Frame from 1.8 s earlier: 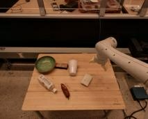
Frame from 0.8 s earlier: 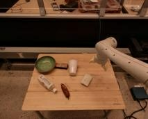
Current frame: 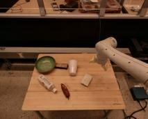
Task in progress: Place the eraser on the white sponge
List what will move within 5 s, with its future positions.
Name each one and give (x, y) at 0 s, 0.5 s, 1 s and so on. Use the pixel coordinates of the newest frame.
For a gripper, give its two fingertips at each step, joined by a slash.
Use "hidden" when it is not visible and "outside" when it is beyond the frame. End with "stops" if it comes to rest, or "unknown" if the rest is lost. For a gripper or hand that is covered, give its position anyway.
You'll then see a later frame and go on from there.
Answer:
robot's right gripper: (104, 71)/(90, 64) (104, 71)/(90, 64) (104, 71)/(90, 64) (104, 71)/(90, 64) (104, 71)/(90, 64) (100, 68)/(86, 63) (91, 64)/(77, 63) (88, 57)/(74, 58) (84, 49)/(72, 53) (82, 49)/(70, 53) (68, 46)/(59, 54)

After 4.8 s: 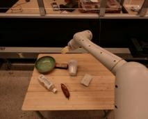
dark rectangular eraser: (62, 66) (62, 66) (62, 66) (62, 66) (62, 66) (62, 65) (64, 64) (74, 61) (84, 58) (88, 59) (89, 65)
white cup: (73, 67) (73, 67) (73, 67) (73, 67) (73, 67) (73, 67) (74, 68) (78, 68) (82, 69) stops
robot's right gripper: (74, 47)/(63, 54) (63, 47)/(57, 57) (62, 52)/(58, 63) (63, 56)/(58, 67) (64, 59)/(59, 70) (63, 61)/(59, 70) (63, 62)/(62, 65) (71, 55)/(70, 56) (84, 57)/(83, 58) (87, 59)/(87, 60) (86, 63)/(85, 64)

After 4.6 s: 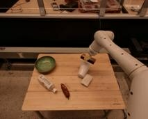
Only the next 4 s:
dark rectangular eraser: (88, 59) (89, 66) (91, 73) (88, 78) (86, 80) (86, 79) (86, 78) (86, 78) (86, 77)
white cup: (84, 70) (83, 69) (82, 69) (81, 69) (80, 68) (78, 68) (76, 68) (73, 67) (71, 67)
robot's right gripper: (87, 59)/(87, 60) (86, 64)/(86, 65) (90, 73)/(89, 73) (87, 78)/(86, 78) (84, 79)/(84, 79) (86, 78)/(84, 81) (89, 73)/(83, 82) (90, 69)/(84, 80) (92, 69)/(85, 79)

